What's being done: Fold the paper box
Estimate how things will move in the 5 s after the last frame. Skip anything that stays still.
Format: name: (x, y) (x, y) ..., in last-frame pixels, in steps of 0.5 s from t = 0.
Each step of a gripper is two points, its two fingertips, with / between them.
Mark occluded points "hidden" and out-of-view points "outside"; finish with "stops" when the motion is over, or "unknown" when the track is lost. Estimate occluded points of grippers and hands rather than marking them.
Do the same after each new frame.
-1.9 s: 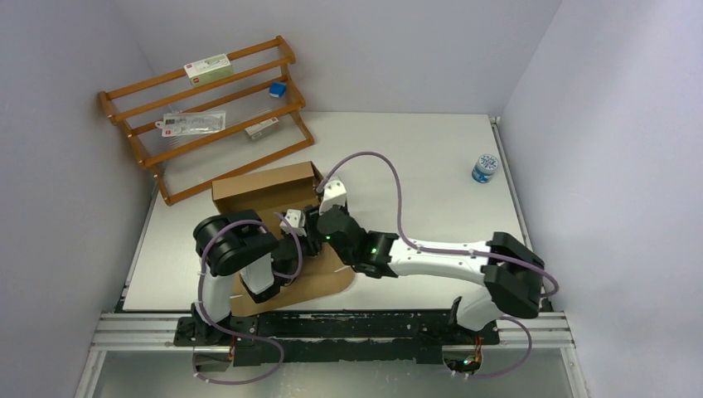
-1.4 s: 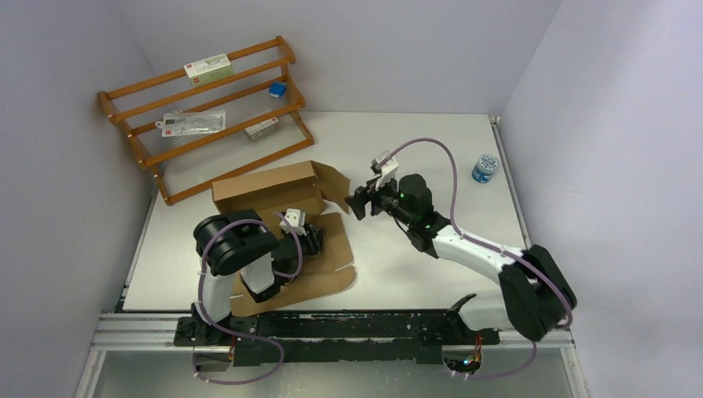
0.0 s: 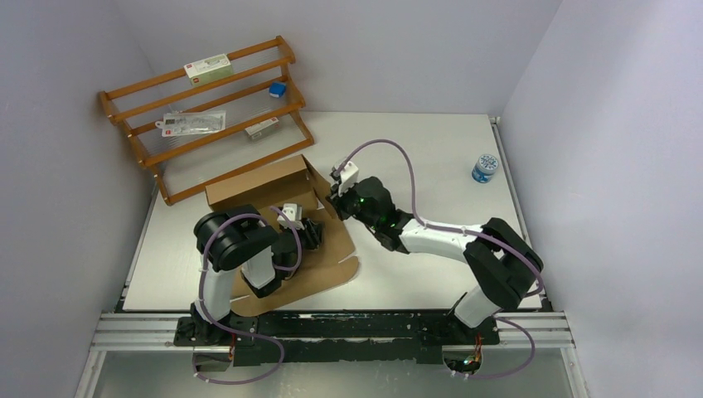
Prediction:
brown cardboard box: (279, 232) (277, 235) (274, 235) (272, 236) (270, 236) (270, 235) (270, 234) (270, 233) (267, 232) stops
robot's left gripper: (313, 222)/(323, 223) (312, 223)/(326, 224) (309, 222)/(323, 224) (310, 221)/(320, 223) (312, 219)/(315, 220) (311, 219)/(311, 219) (311, 219)/(312, 219) (311, 219)/(312, 219) (306, 223)/(307, 223) stops
robot's right gripper: (326, 196)/(326, 196) (321, 206)/(322, 206) (315, 209)/(316, 208) (315, 209)/(316, 209) (313, 210)/(315, 210) (306, 208)/(321, 204) (325, 186)/(348, 172) (314, 206)/(326, 184) (302, 205)/(310, 184) (294, 201)/(300, 180) (292, 193)/(299, 181)

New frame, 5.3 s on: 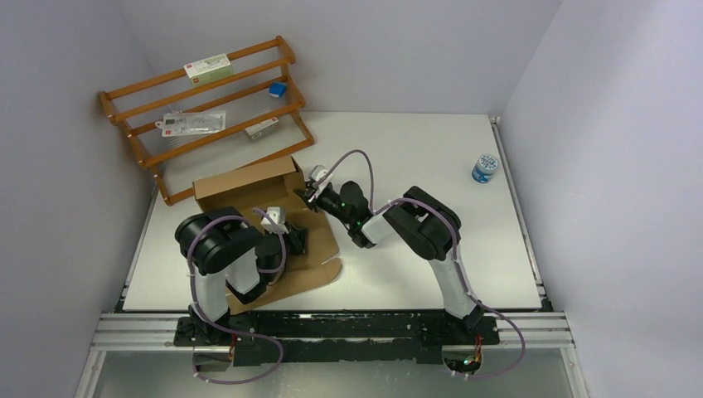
brown cardboard box: (265, 231) (276, 233) (286, 241) (292, 242) (293, 239) (296, 236) (307, 237) (320, 239) (327, 240) stops
robot's left gripper: (305, 229)/(308, 229) (303, 203)/(314, 206) (289, 163)/(311, 166) (272, 144)/(295, 144) (298, 164)/(313, 165) (305, 170)/(319, 171) (306, 168)/(320, 168) (309, 176)/(322, 176) (314, 186)/(326, 185) stops
robot's right gripper: (296, 188)/(300, 182) (311, 190)/(315, 186) (317, 199)/(321, 195) (327, 198)/(330, 193) (322, 194)/(328, 188) (321, 187)/(325, 184) (330, 180)/(334, 177) (340, 188)/(345, 186) (334, 191)/(344, 185) (337, 186)/(340, 185) (339, 183)/(340, 183)

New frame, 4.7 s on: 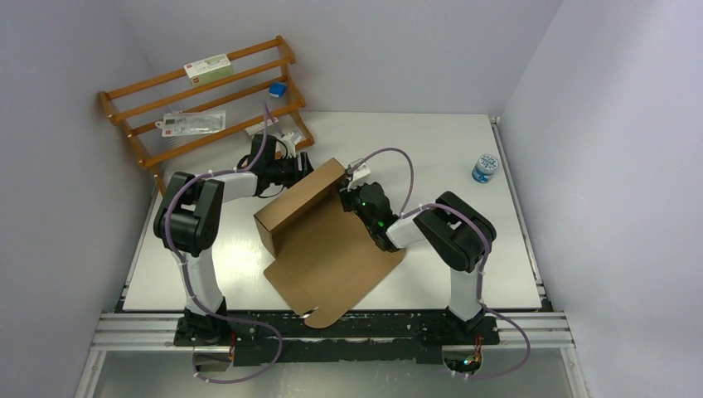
brown cardboard box: (325, 242) (328, 238) (335, 239) (346, 244) (354, 247) (354, 246) (354, 246) (354, 246) (347, 247) (340, 236) (336, 211)
robot's left gripper: (315, 186)/(325, 185) (316, 182)/(327, 182) (317, 184)/(327, 184) (319, 193)/(331, 193) (296, 161)/(318, 162) (296, 172)/(321, 176) (285, 176)/(312, 186) (288, 187)/(313, 199) (283, 187)/(307, 197) (268, 183)/(293, 190) (254, 179)/(281, 183)
robot's right gripper: (339, 185)/(340, 184) (342, 182)/(343, 182) (342, 183)/(347, 182) (341, 189)/(355, 185) (344, 194)/(368, 188) (352, 198)/(380, 193) (391, 207)/(420, 214) (421, 225)/(441, 238) (416, 226)/(427, 233) (418, 219)/(418, 219) (419, 167)/(419, 167)

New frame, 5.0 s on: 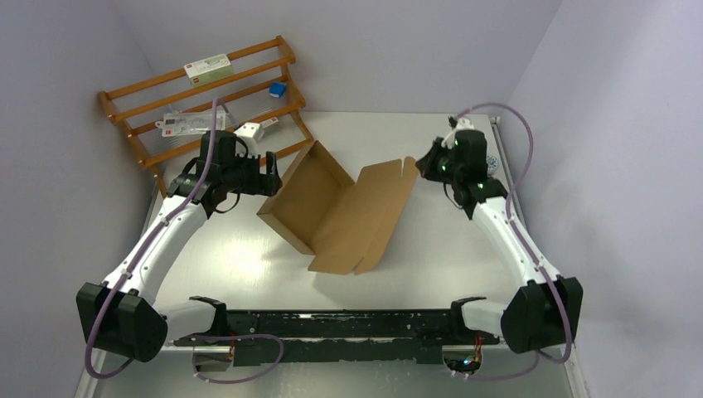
brown cardboard box: (336, 209) (320, 197) (307, 187) (302, 184) (305, 188) (319, 191) (327, 191) stops
robot's left gripper: (254, 179)/(281, 183) (253, 183)/(279, 186) (244, 187)/(270, 186) (247, 194)/(270, 190) (254, 220)/(275, 214) (292, 237)/(311, 233) (325, 245)/(344, 245) (297, 176)/(321, 174) (288, 169)/(311, 165) (290, 173)/(313, 171) (283, 169)/(308, 170)
robot's right gripper: (418, 163)/(418, 163) (387, 127)/(395, 127) (364, 146)/(379, 142) (367, 179)/(384, 176) (361, 189)/(378, 186) (370, 185)/(390, 184) (382, 169)/(406, 170) (391, 189)/(417, 190) (385, 202)/(411, 196) (362, 219)/(387, 205) (363, 206)/(373, 200)

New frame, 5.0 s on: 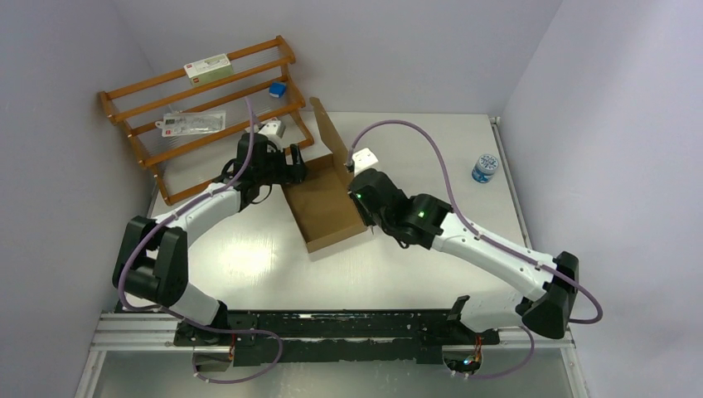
brown cardboard box: (327, 191) (324, 196) (321, 201) (319, 206) (325, 203) (332, 199) (339, 191) (342, 190) (338, 193) (333, 190) (328, 188)
robot's left gripper: (283, 169)/(307, 170) (273, 161)/(298, 166) (262, 144)/(286, 156) (254, 145)/(273, 162) (268, 161)/(274, 168) (279, 162)/(282, 165) (290, 159)/(293, 160) (291, 160)/(302, 161) (276, 169)/(292, 172) (256, 166)/(276, 174) (248, 156)/(265, 162)
robot's right gripper: (363, 205)/(372, 200) (373, 198)/(374, 198) (385, 185)/(385, 185) (374, 188)/(374, 188) (382, 180)/(382, 180) (381, 177)/(381, 177) (390, 164)/(391, 164) (391, 163)/(391, 163) (389, 166)/(390, 166) (386, 165)/(387, 165) (383, 166)/(386, 165)

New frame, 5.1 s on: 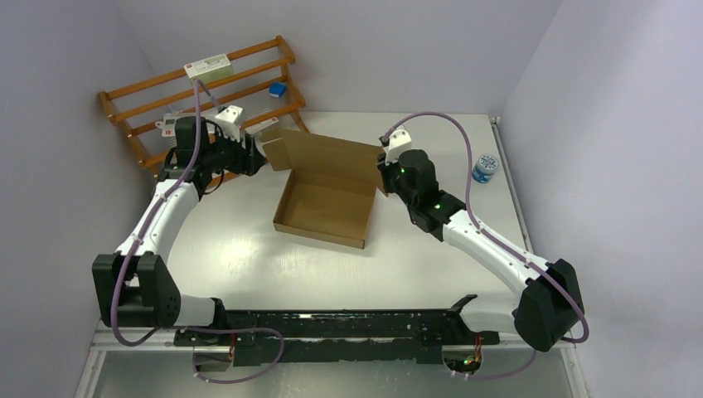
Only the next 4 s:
robot's left gripper: (250, 154)/(266, 160) (260, 151)/(273, 159) (263, 148)/(274, 157) (264, 136)/(275, 149) (270, 135)/(279, 148) (269, 127)/(279, 143) (279, 137)/(280, 138) (283, 137)/(284, 139) (290, 157)/(292, 157)

